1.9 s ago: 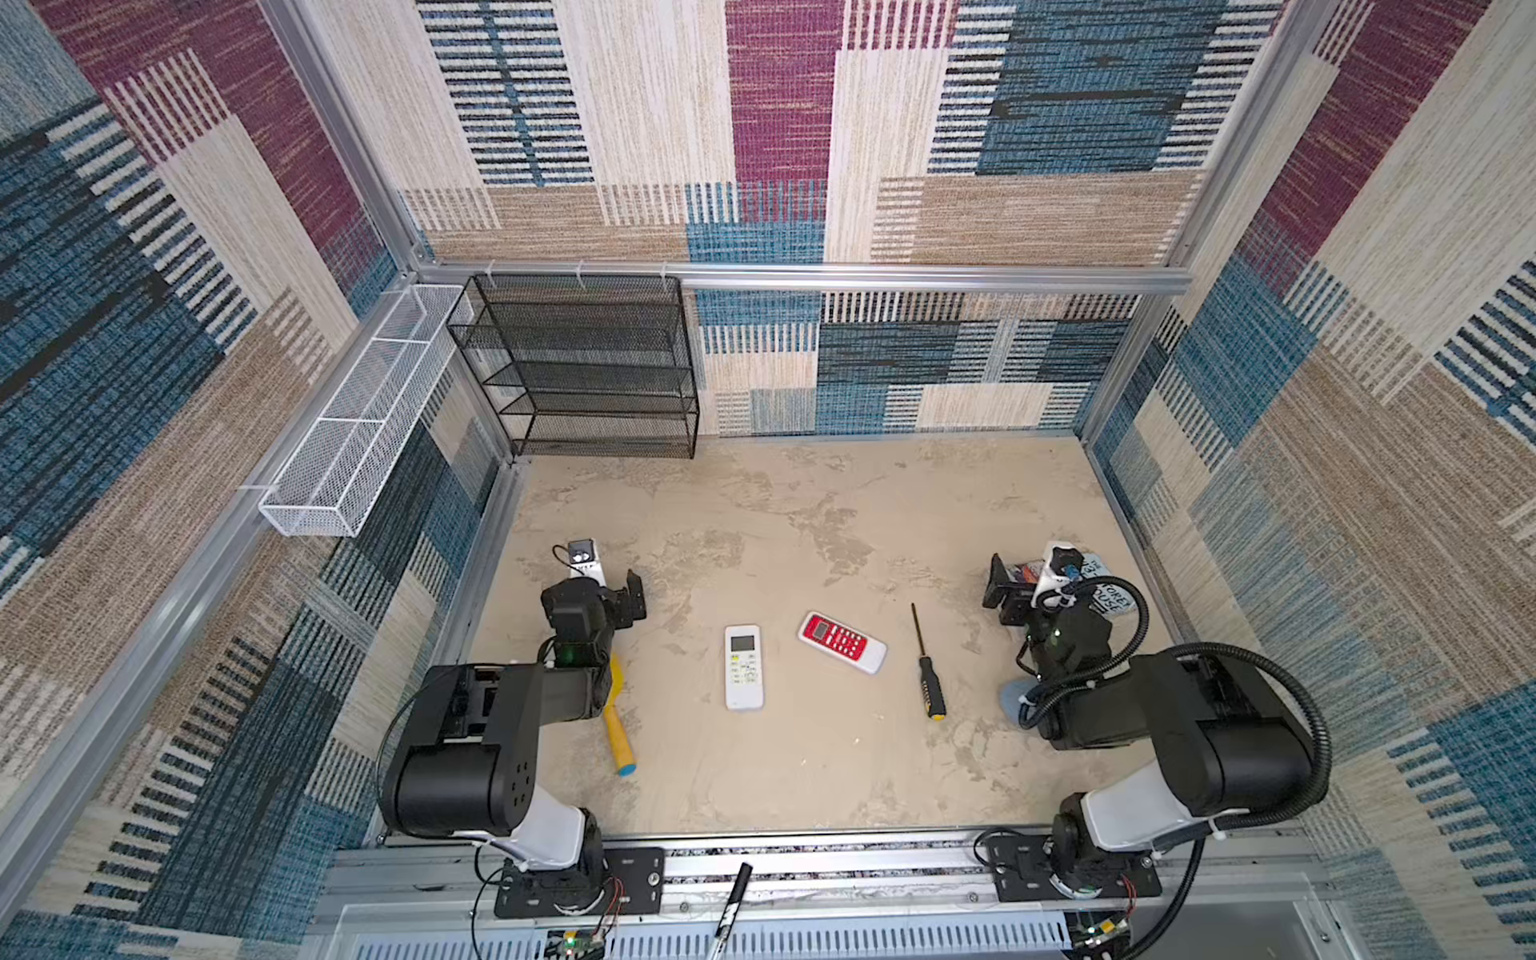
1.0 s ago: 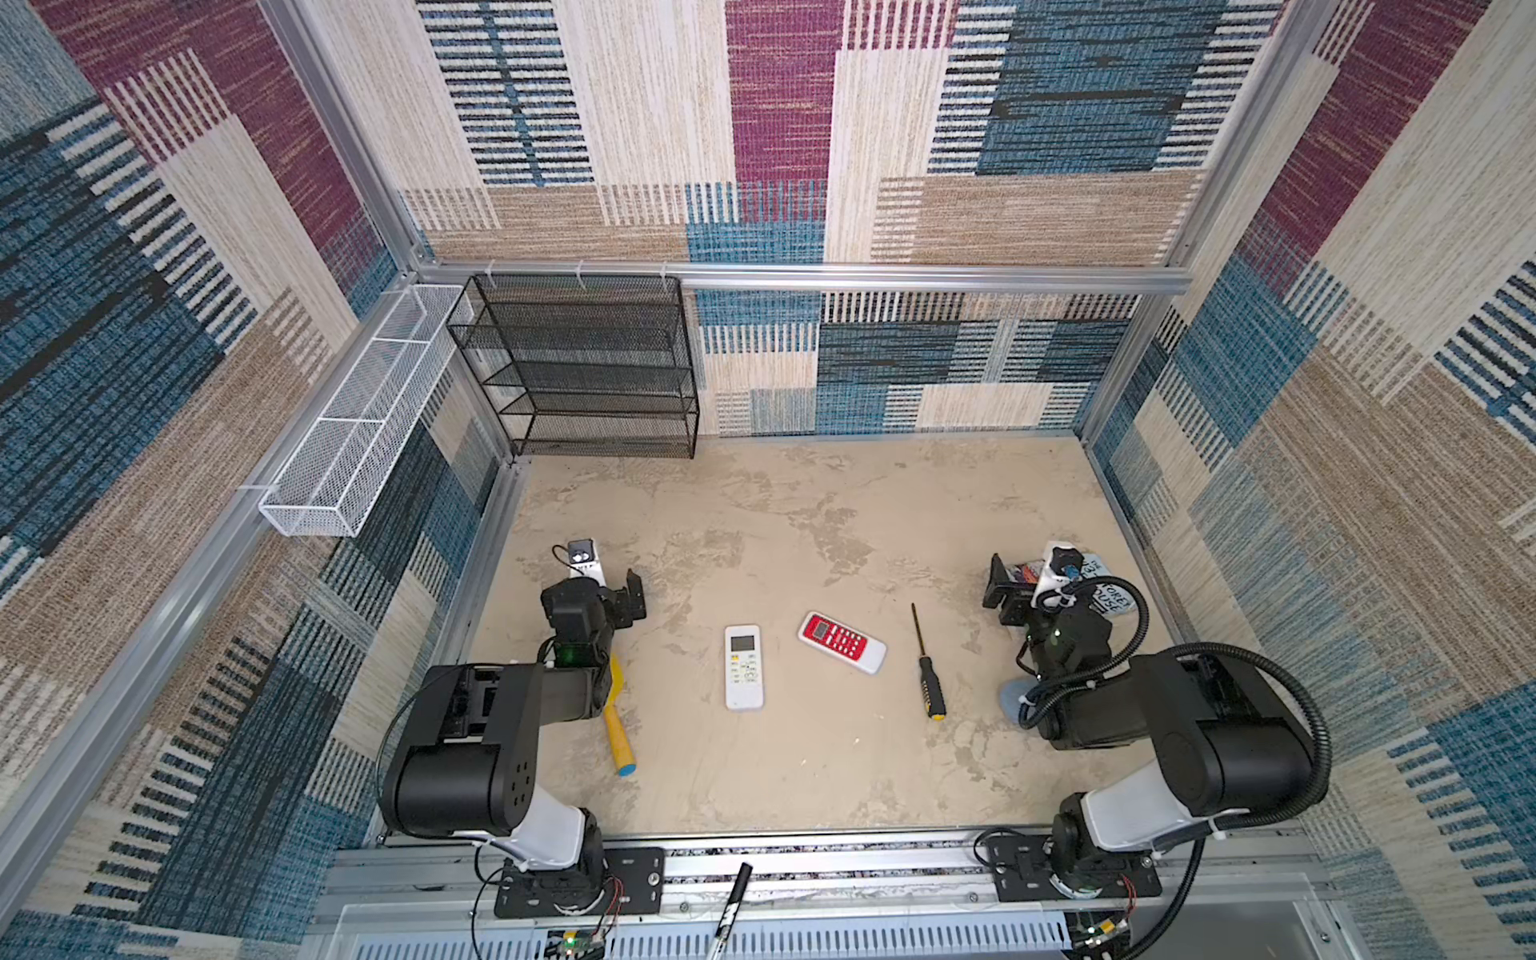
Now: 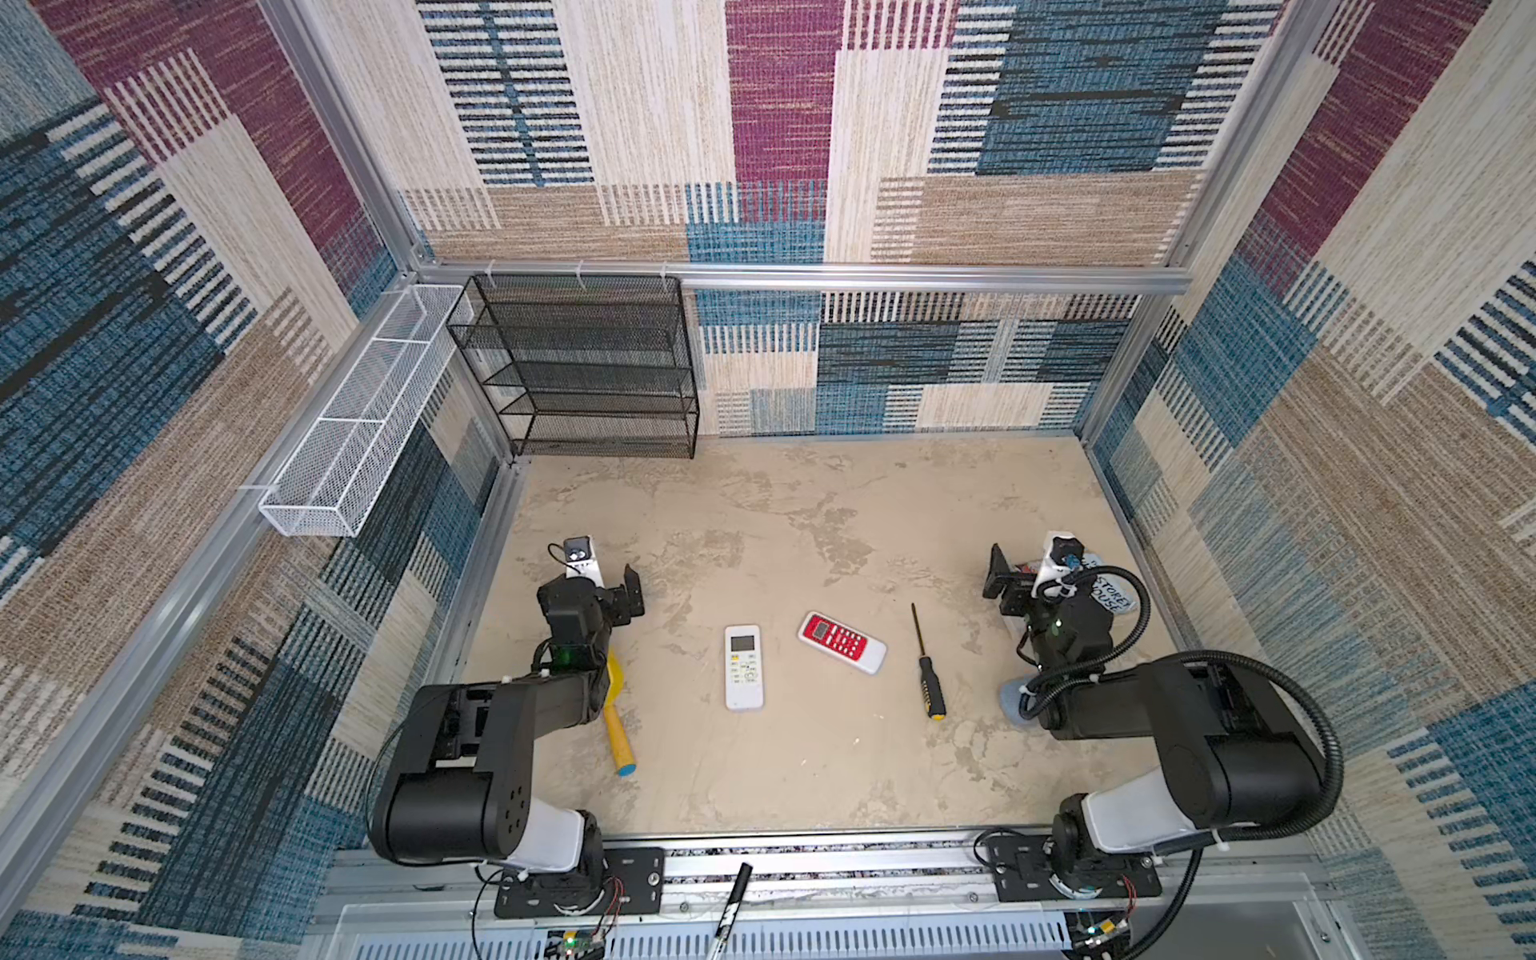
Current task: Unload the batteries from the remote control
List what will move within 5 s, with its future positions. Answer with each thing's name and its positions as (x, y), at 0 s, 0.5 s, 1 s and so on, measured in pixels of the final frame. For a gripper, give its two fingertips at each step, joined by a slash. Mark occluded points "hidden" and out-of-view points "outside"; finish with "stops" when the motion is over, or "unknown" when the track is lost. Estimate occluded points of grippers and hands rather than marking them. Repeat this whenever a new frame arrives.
white remote control: (744, 667) (744, 667) (744, 667) (744, 667) (744, 667) (744, 667) (744, 667) (751, 660) (767, 640) (778, 624) (779, 612)
robot's left gripper: (565, 577)/(625, 568) (569, 565)/(630, 555) (606, 574)/(664, 562) (702, 584)/(759, 587) (759, 600)/(813, 607) (725, 644)/(784, 634) (723, 655)/(779, 647) (730, 654)/(757, 650) (750, 631)/(782, 624) (767, 599)/(798, 592) (764, 591)/(794, 582)
robot's right gripper: (996, 547)/(1058, 551) (1002, 525)/(1067, 527) (1002, 539)/(1064, 544) (958, 554)/(1015, 554) (937, 566)/(991, 565) (926, 578)/(979, 572) (923, 580)/(976, 574) (918, 583)/(970, 576) (895, 592)/(938, 577) (843, 621)/(874, 595) (787, 624)/(812, 602)

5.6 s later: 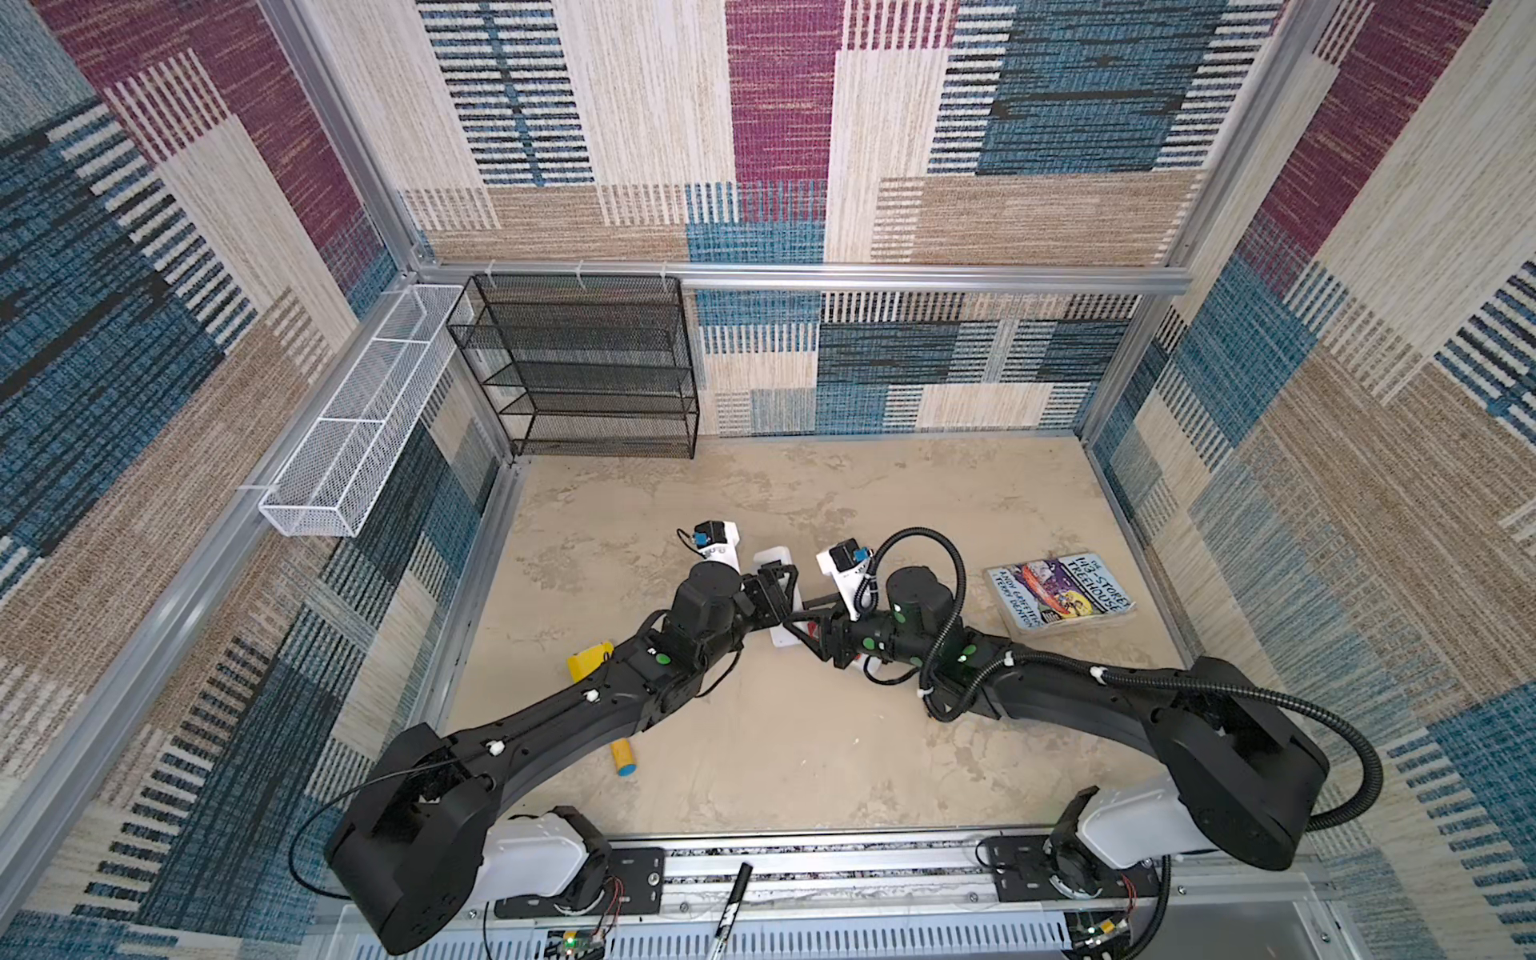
white remote control: (780, 598) (779, 591) (786, 583) (822, 569) (836, 560) (842, 557) (845, 547) (833, 530) (828, 521) (814, 523) (775, 538)
robot's left gripper: (765, 577)/(793, 569) (763, 570)/(791, 562) (752, 569)/(801, 555) (732, 558)/(787, 541) (735, 555)/(792, 534) (764, 516)/(821, 493) (772, 521)/(816, 504) (783, 503)/(806, 493) (797, 492)/(806, 486) (786, 502)/(795, 496) (766, 525)/(773, 520)
robot's right gripper: (783, 621)/(798, 609) (791, 611)/(793, 609) (791, 603)/(796, 599) (826, 590)/(833, 584) (838, 569)/(844, 563) (832, 552)/(839, 544) (834, 537)/(841, 530) (825, 527)/(831, 519) (827, 521)/(835, 510) (809, 537)/(839, 496) (828, 516)/(878, 480)

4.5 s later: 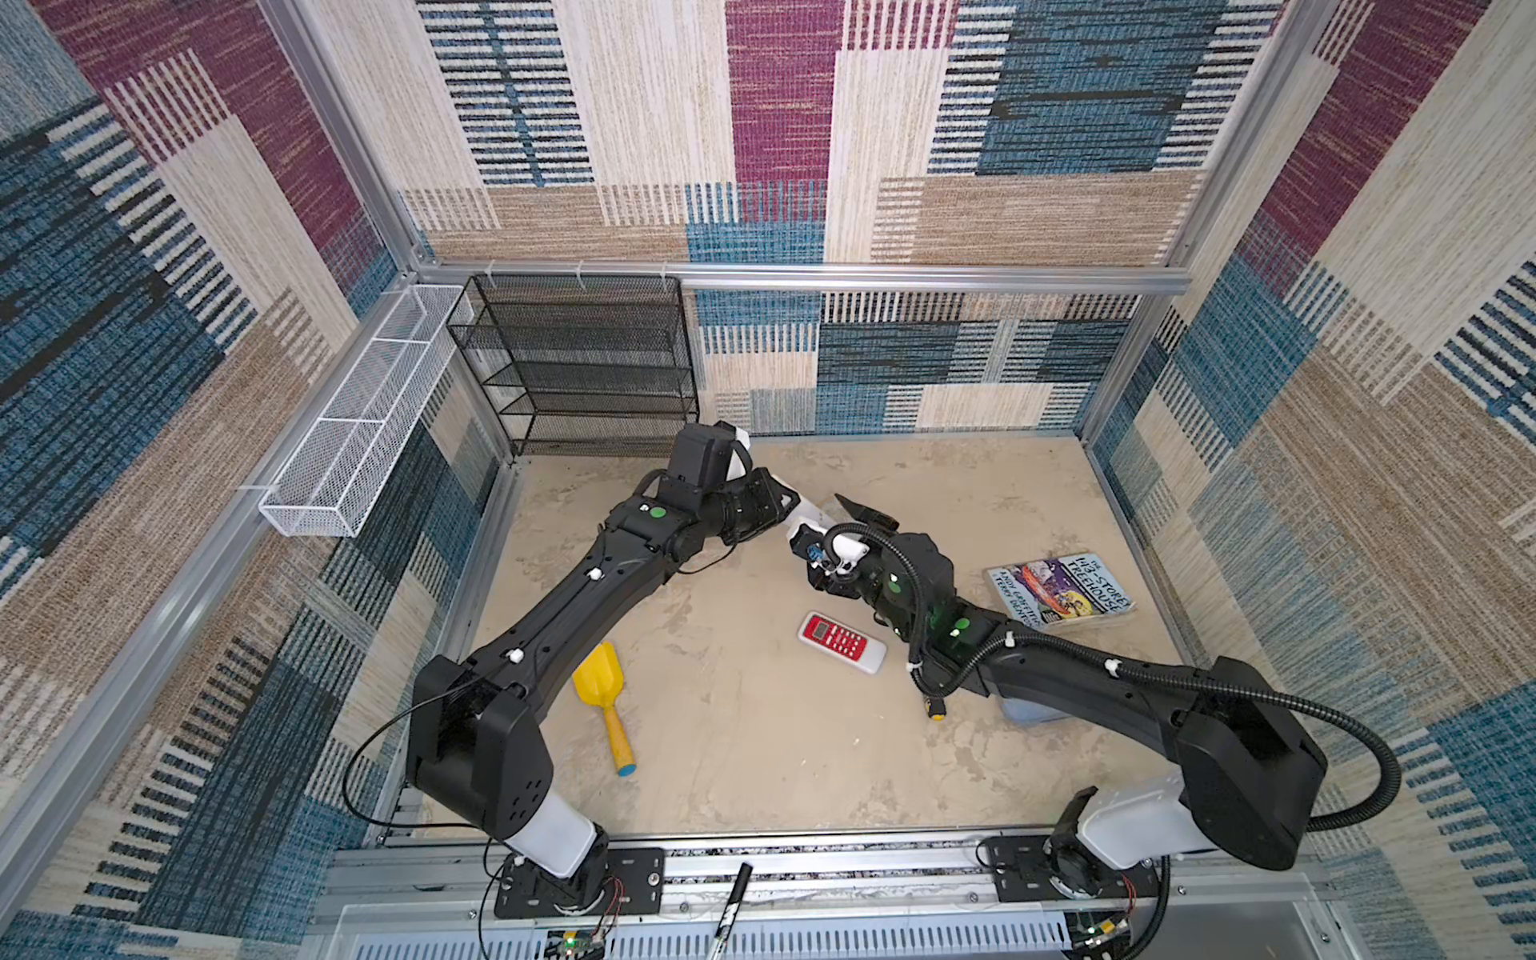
white remote control: (814, 523) (775, 538) (781, 529) (786, 521) stops
white battery cover: hidden (804, 554) (812, 543) (821, 532) stops
robot's left gripper: (786, 502)/(795, 496) (766, 525)/(773, 520) (764, 522)/(769, 517) (773, 511)/(777, 506) stops
robot's right gripper: (809, 537)/(839, 496) (828, 516)/(878, 480) (812, 529)/(844, 517) (811, 536)/(828, 530) (812, 532)/(822, 529) (823, 528)/(835, 524) (825, 517)/(838, 513) (829, 529)/(838, 527) stops

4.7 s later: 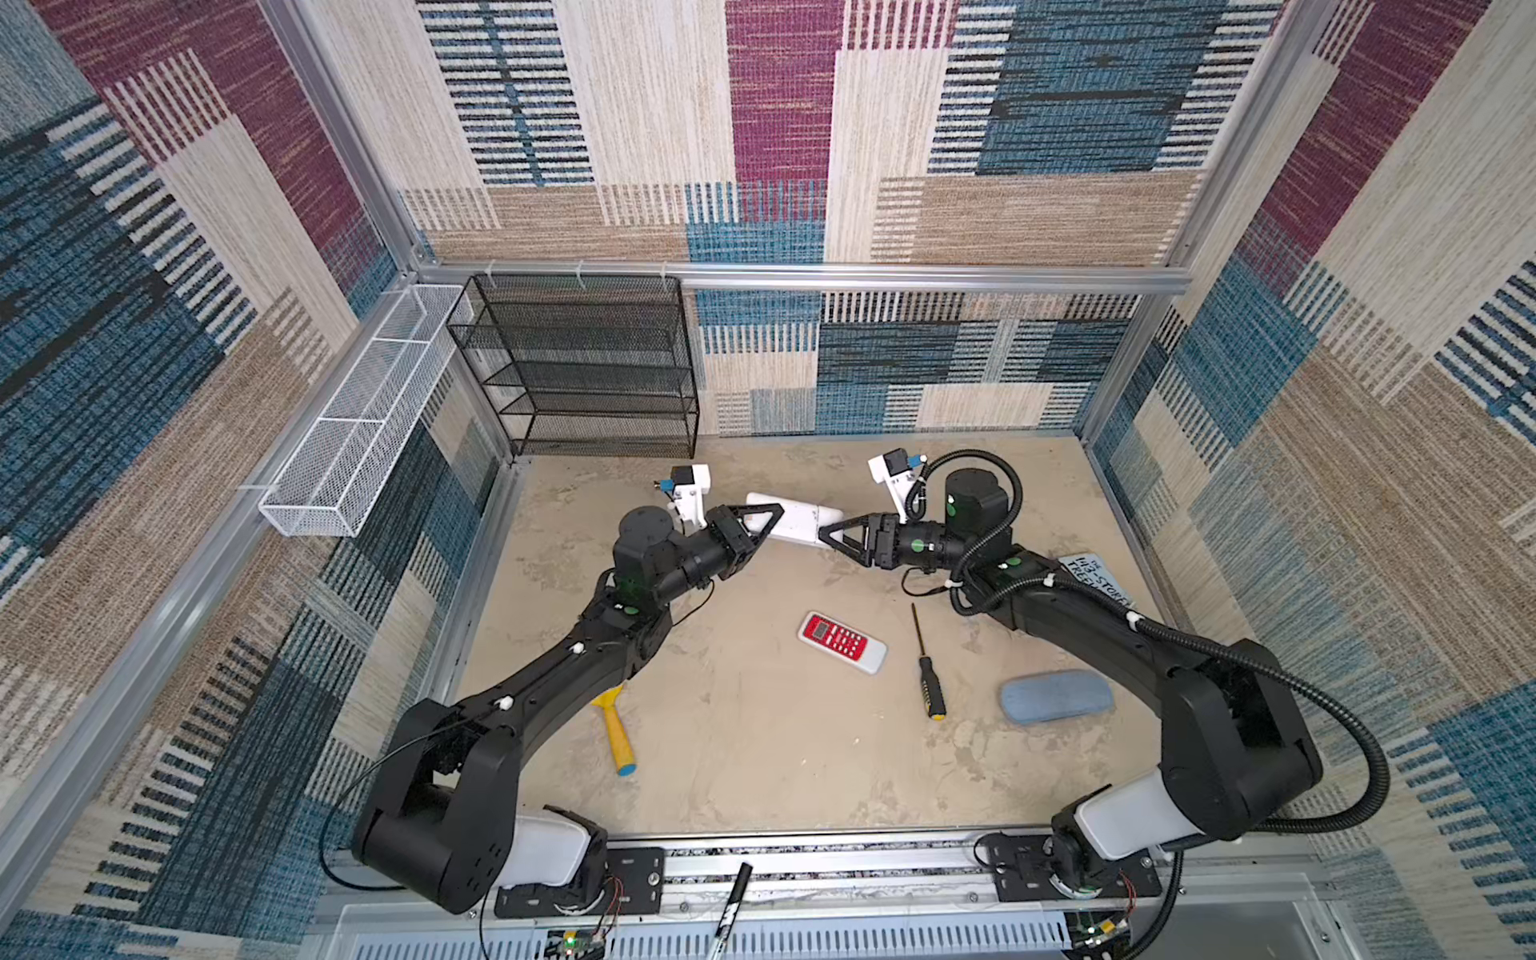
white remote control: (794, 521) (791, 519) (787, 517) (784, 518) (782, 523) (780, 528) (773, 547) (771, 567) (767, 574) (764, 587) (762, 596)
robot's left gripper: (777, 514)/(780, 508) (774, 512)/(777, 506) (769, 510)/(772, 504) (768, 512)/(771, 506) (767, 514)/(770, 508) (765, 518)/(769, 512) (754, 548)/(758, 542) (756, 559)/(760, 554) (754, 565)/(759, 560) (748, 578)/(754, 573) (749, 589)/(755, 585)
robot's right gripper: (820, 533)/(832, 530) (820, 529)/(829, 527) (823, 524)/(831, 522) (824, 522)/(827, 522) (820, 524)/(821, 524) (818, 520)/(818, 519) (843, 498)/(845, 498) (866, 543)/(867, 543) (857, 551)/(866, 550) (840, 534)/(868, 525) (803, 580)/(827, 540)

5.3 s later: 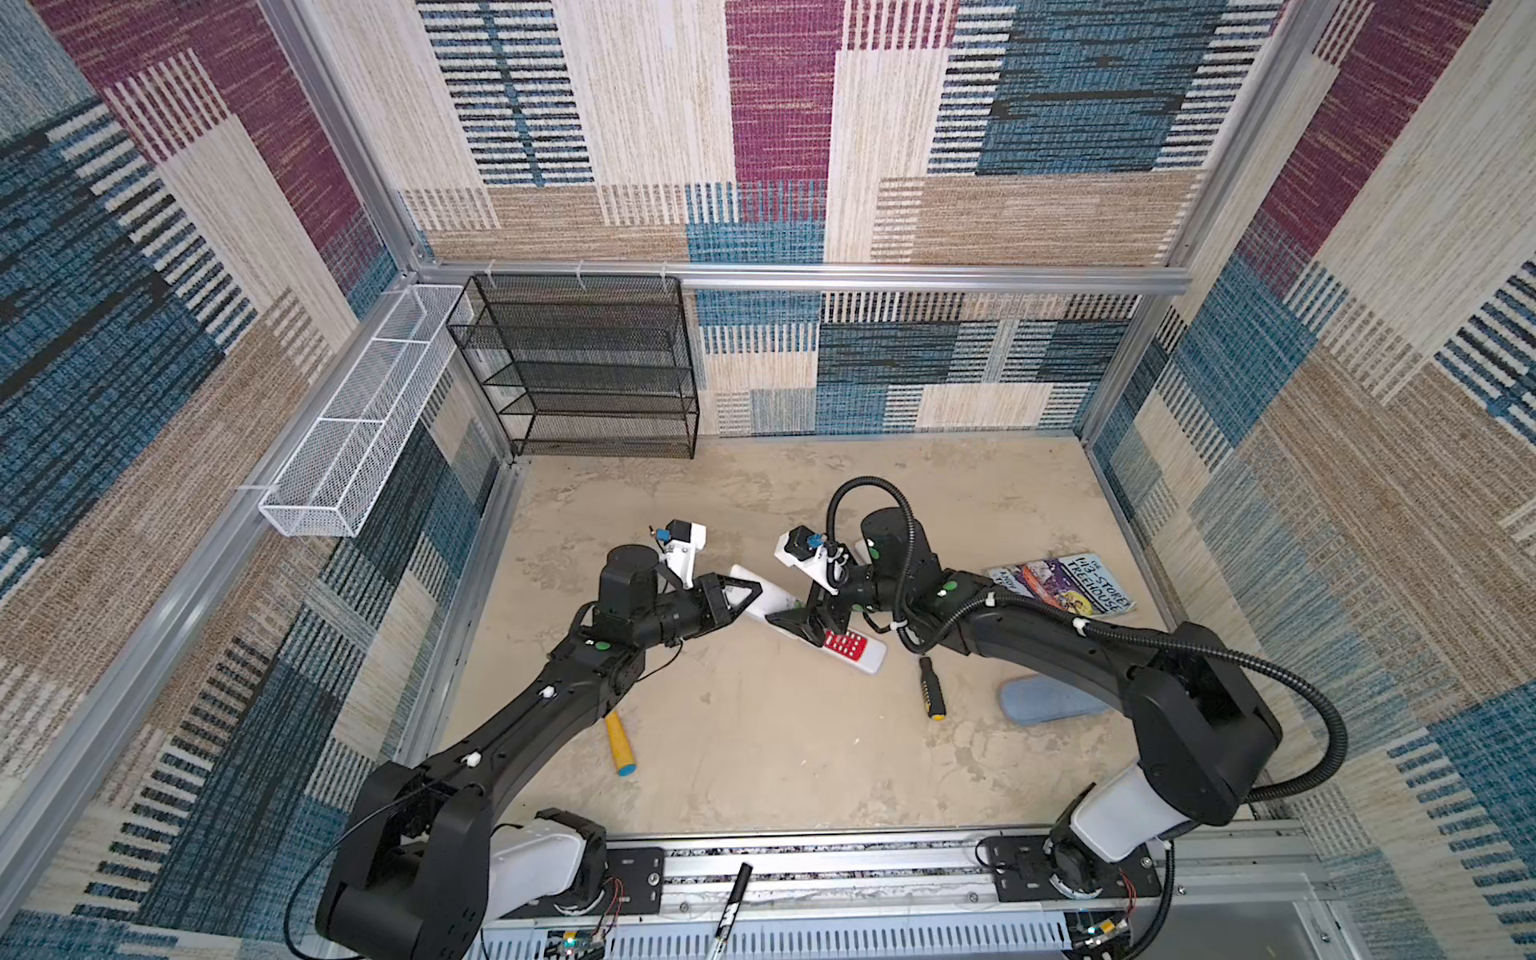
white remote control: (763, 598) (761, 593) (759, 591) (766, 598) (773, 648) (775, 662) stops
robot's left gripper: (753, 590)/(758, 587) (750, 586)/(756, 583) (748, 584)/(754, 581) (722, 594)/(759, 579) (673, 598)/(717, 577) (667, 603)/(711, 581) (666, 605)/(710, 582) (667, 603)/(710, 580) (670, 597)/(712, 576) (689, 596)/(728, 576) (704, 593)/(742, 575)
robot's right gripper: (768, 617)/(786, 562) (755, 611)/(769, 566) (754, 609)/(762, 577) (764, 614)/(773, 583) (769, 663)/(774, 632) (771, 680)/(773, 649) (768, 690)/(770, 642) (775, 646)/(801, 594) (876, 625)/(921, 624) (908, 678)/(944, 686) (917, 674)/(929, 677)

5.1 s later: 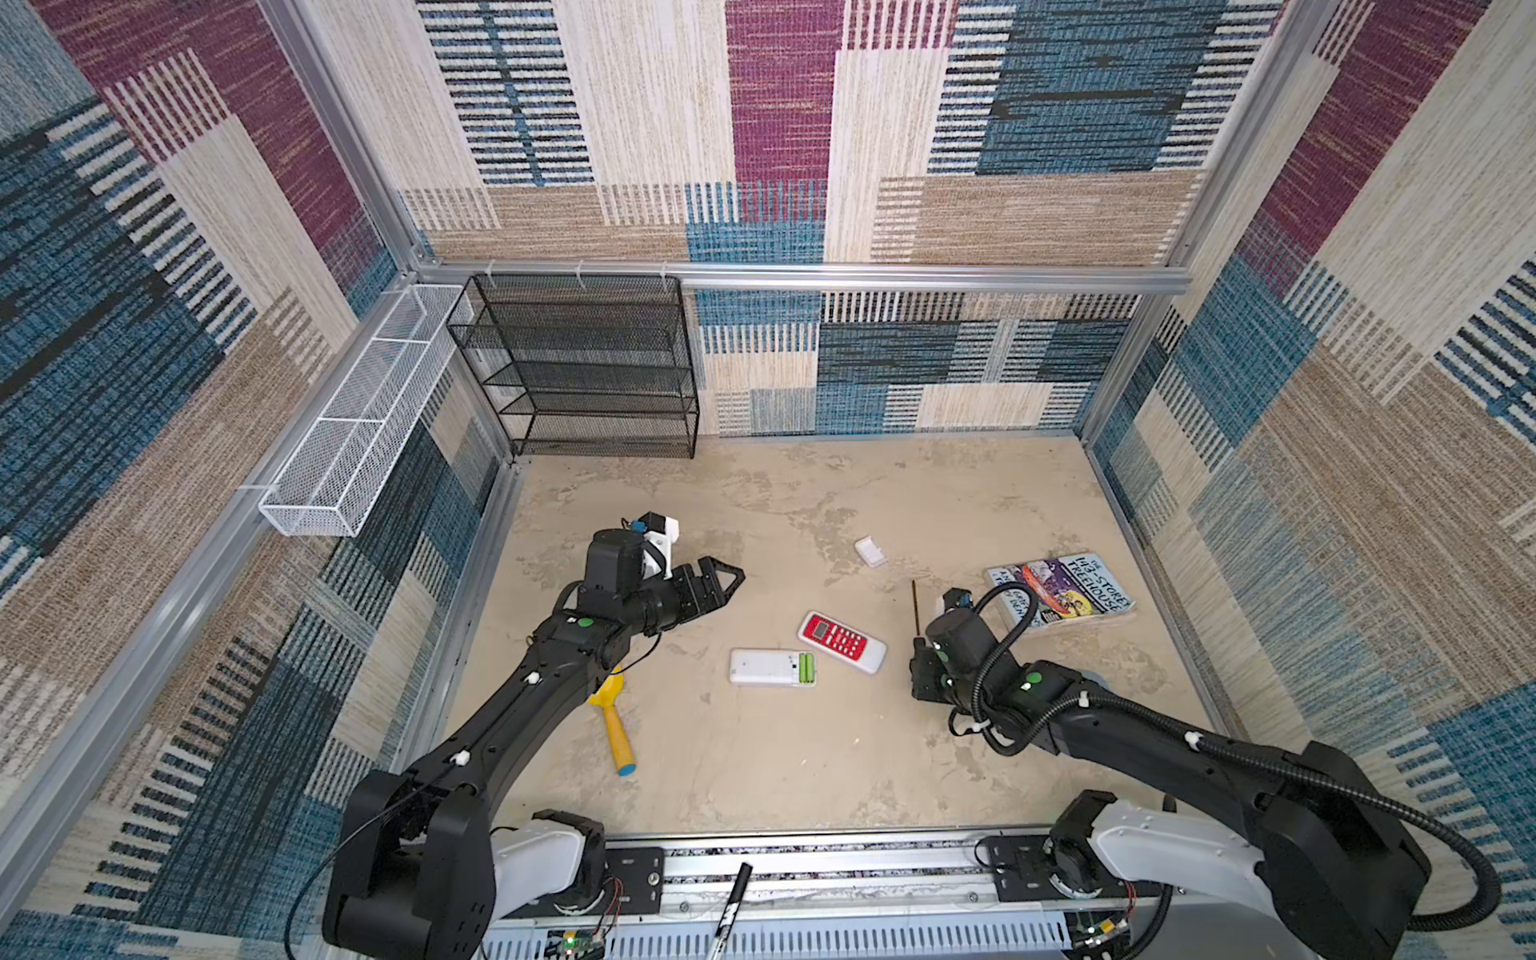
black and yellow screwdriver: (919, 638) (845, 595) (803, 599) (791, 613) stops
robot's left gripper: (704, 592)/(742, 575) (714, 560)/(763, 573) (741, 555)/(772, 616) (764, 556)/(773, 607) (763, 581)/(764, 606) (754, 609)/(754, 611) (756, 603)/(756, 607) (760, 593)/(759, 598) (755, 599)/(754, 603) stops
robot's right gripper: (913, 666)/(926, 667) (855, 631)/(866, 625) (818, 627)/(826, 619) (814, 642)/(821, 633) (808, 643)/(814, 634) (808, 644)/(814, 634) (808, 638)/(816, 625) (816, 626)/(838, 583) (848, 640)/(864, 578) (832, 631)/(840, 577) (824, 638)/(827, 596)

